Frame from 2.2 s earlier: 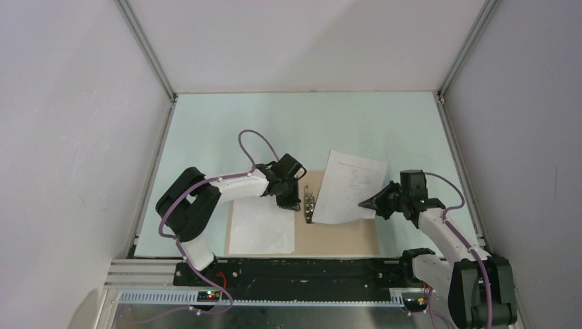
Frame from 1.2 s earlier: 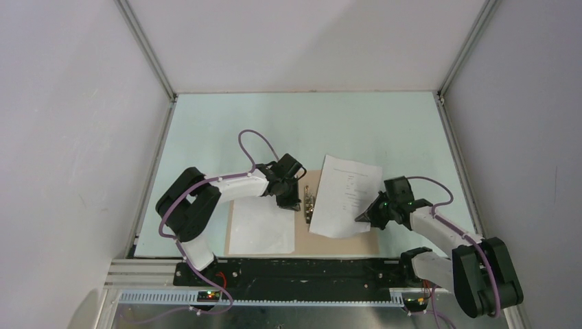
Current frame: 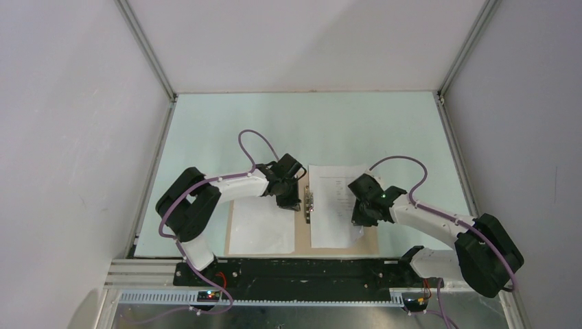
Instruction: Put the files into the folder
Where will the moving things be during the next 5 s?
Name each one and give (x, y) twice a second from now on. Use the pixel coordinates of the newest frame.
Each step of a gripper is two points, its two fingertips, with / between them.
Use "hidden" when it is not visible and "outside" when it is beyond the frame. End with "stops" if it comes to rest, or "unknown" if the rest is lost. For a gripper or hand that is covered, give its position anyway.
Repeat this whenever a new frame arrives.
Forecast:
robot's left gripper: (298, 209)/(299, 209) (298, 209)/(299, 209) (298, 209)/(299, 209) (298, 209)/(300, 209) (298, 209)/(303, 208) (292, 210)/(300, 209) (303, 205)/(308, 205) (319, 223)/(320, 223) (314, 232)/(314, 232) stops
robot's right gripper: (356, 223)/(356, 223) (358, 227)/(358, 227) (356, 228)/(356, 228) (355, 230)/(355, 230) (355, 230)/(355, 230) (355, 230)/(355, 230) (354, 230)/(354, 230) (354, 230)/(354, 230) (354, 230)/(354, 230) (357, 206)/(373, 211) (363, 202)/(379, 207)

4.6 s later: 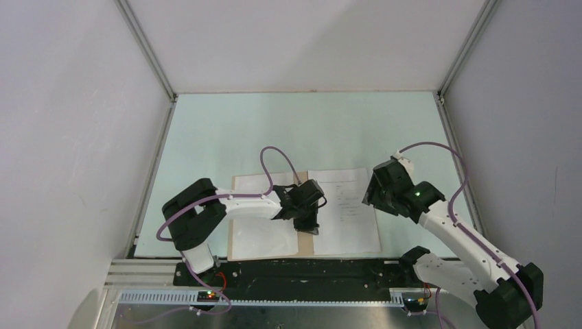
robot's left gripper: (317, 232)/(317, 232) (321, 225)/(324, 226) (292, 193)/(295, 192) (279, 199)/(279, 199) (278, 200)/(278, 200) (279, 199)/(279, 199) (279, 199)/(279, 199) (280, 198)/(280, 198) (281, 198)/(281, 198) (283, 192)/(283, 192) (279, 185)/(279, 185)
robot's right gripper: (365, 200)/(381, 206) (358, 201)/(374, 205) (329, 194)/(341, 196) (312, 195)/(321, 195) (311, 199)/(317, 198) (313, 200)/(315, 200) (314, 203)/(315, 203) (316, 210)/(318, 210) (316, 211)/(320, 211) (318, 201)/(320, 202) (315, 204)/(315, 205)

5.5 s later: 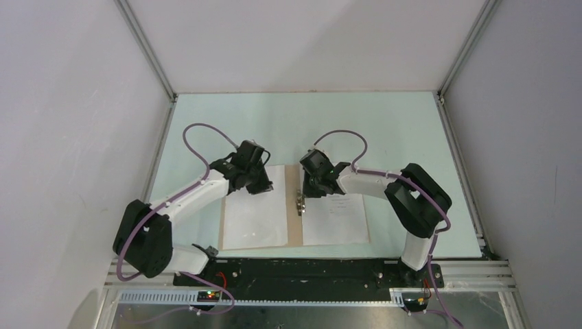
robot's left gripper: (270, 188)/(271, 187) (274, 181)/(278, 180) (261, 173)/(266, 170) (255, 176)/(260, 172) (255, 177)/(260, 174) (263, 183)/(268, 179) (289, 185)/(294, 182) (297, 191)/(301, 189) (301, 193)/(302, 192) stops
robot's right gripper: (304, 195)/(304, 195) (300, 185)/(305, 185) (290, 188)/(298, 186) (290, 192)/(297, 190) (293, 197)/(298, 195) (298, 201)/(301, 201) (304, 206)/(306, 206) (306, 207)/(308, 206) (303, 206)/(307, 205) (297, 206)/(306, 204) (304, 197)/(309, 196)

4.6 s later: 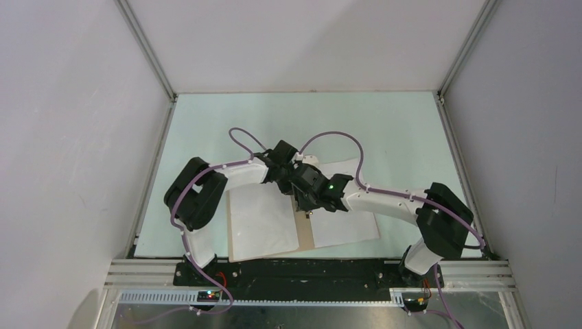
robot's right gripper: (297, 204)/(307, 202) (304, 198)/(308, 198) (300, 199)/(304, 199) (303, 202)/(304, 202) (305, 205)/(306, 205) (307, 208)/(307, 208) (308, 212)/(309, 212) stops

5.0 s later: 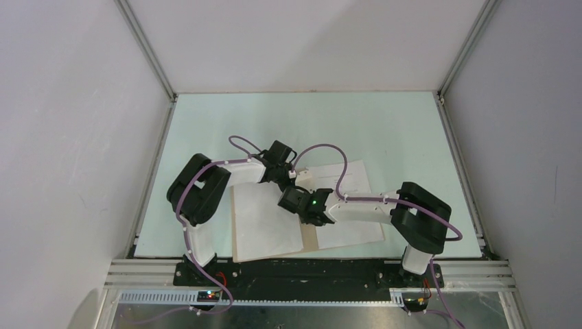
white printed paper sheets: (344, 204) (344, 204) (345, 204) (345, 204) (345, 204) (345, 204) (345, 204) (345, 204) (344, 203) (349, 195) (353, 193)
tan folder with metal clip: (305, 210) (306, 210) (306, 210) (306, 210) (306, 210) (306, 210) (306, 210) (306, 210) (306, 209) (311, 204) (315, 202)
robot's left gripper: (307, 194)/(307, 194) (307, 194)/(307, 194) (307, 194)/(308, 194) (307, 194)/(308, 194) (308, 194)/(308, 194) (308, 194)/(308, 194) (308, 193)/(309, 193) (298, 180)/(314, 170) (245, 193)/(263, 180) (226, 213)/(246, 199) (226, 218)/(246, 204)
robot's right gripper: (311, 214)/(312, 213) (312, 213)/(313, 213) (314, 213)/(314, 213) (315, 215)/(315, 215) (313, 215)/(313, 215) (312, 216)/(312, 216) (316, 215)/(321, 215) (309, 206)/(322, 203) (306, 205)/(316, 202) (314, 197)/(314, 197) (320, 186)/(320, 186)

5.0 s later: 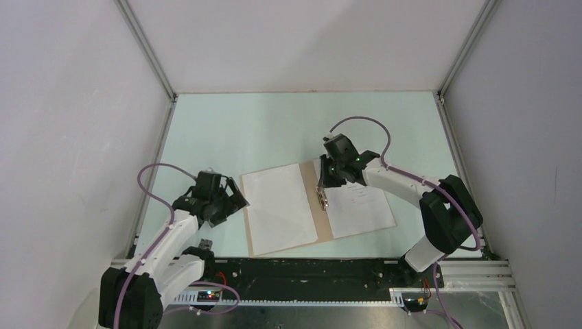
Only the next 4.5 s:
white printed paper sheets: (354, 193) (353, 194) (353, 194) (353, 194) (355, 190) (354, 187) (353, 185) (355, 185) (351, 190) (340, 192)
tan folder with metal clip: (316, 202) (315, 202) (315, 202) (315, 202) (316, 194) (315, 190) (314, 186) (315, 185) (311, 190) (304, 192)
robot's left gripper: (226, 218)/(246, 204) (226, 216)/(247, 202) (226, 216)/(247, 202) (226, 216)/(246, 202) (227, 216)/(247, 202) (233, 213)/(253, 199) (240, 208)/(259, 195) (247, 200)/(263, 189) (248, 195)/(263, 184) (245, 189)/(261, 179)
robot's right gripper: (319, 186)/(322, 186) (318, 197)/(322, 196) (320, 197)/(322, 197) (320, 197)/(322, 196) (322, 189)/(323, 189) (322, 184)/(323, 184) (323, 179)/(324, 179) (324, 179)/(325, 179) (320, 185)/(321, 185) (307, 192)/(308, 191)

